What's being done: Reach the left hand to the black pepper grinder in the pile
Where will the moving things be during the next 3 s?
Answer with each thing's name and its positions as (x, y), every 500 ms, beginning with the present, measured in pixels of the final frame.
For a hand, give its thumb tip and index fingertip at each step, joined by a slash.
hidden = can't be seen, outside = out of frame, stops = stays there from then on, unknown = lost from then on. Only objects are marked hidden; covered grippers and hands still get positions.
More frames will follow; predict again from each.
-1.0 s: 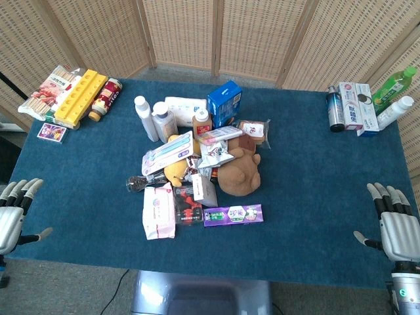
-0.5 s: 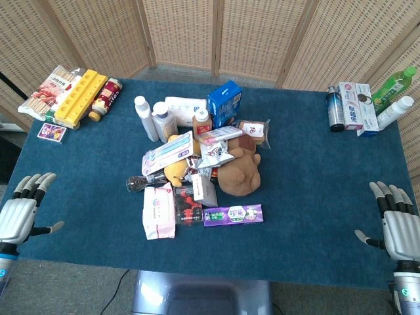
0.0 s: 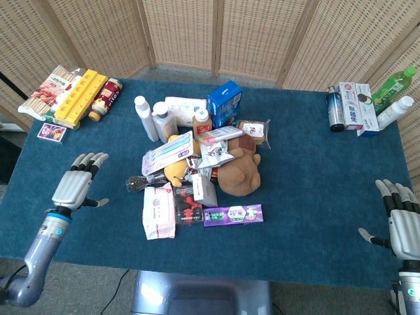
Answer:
black pepper grinder: (147, 181) (147, 181) (147, 181) (146, 181) (141, 175) (136, 168) (135, 164)
left robot hand: (108, 200)/(108, 155) (133, 196)/(135, 155) (140, 196)/(143, 158) (140, 194)/(141, 166) (137, 189)/(133, 165) (132, 183)/(125, 159) (131, 179)/(123, 156)
right robot hand: (359, 229)/(377, 180) (363, 227)/(383, 179) stops

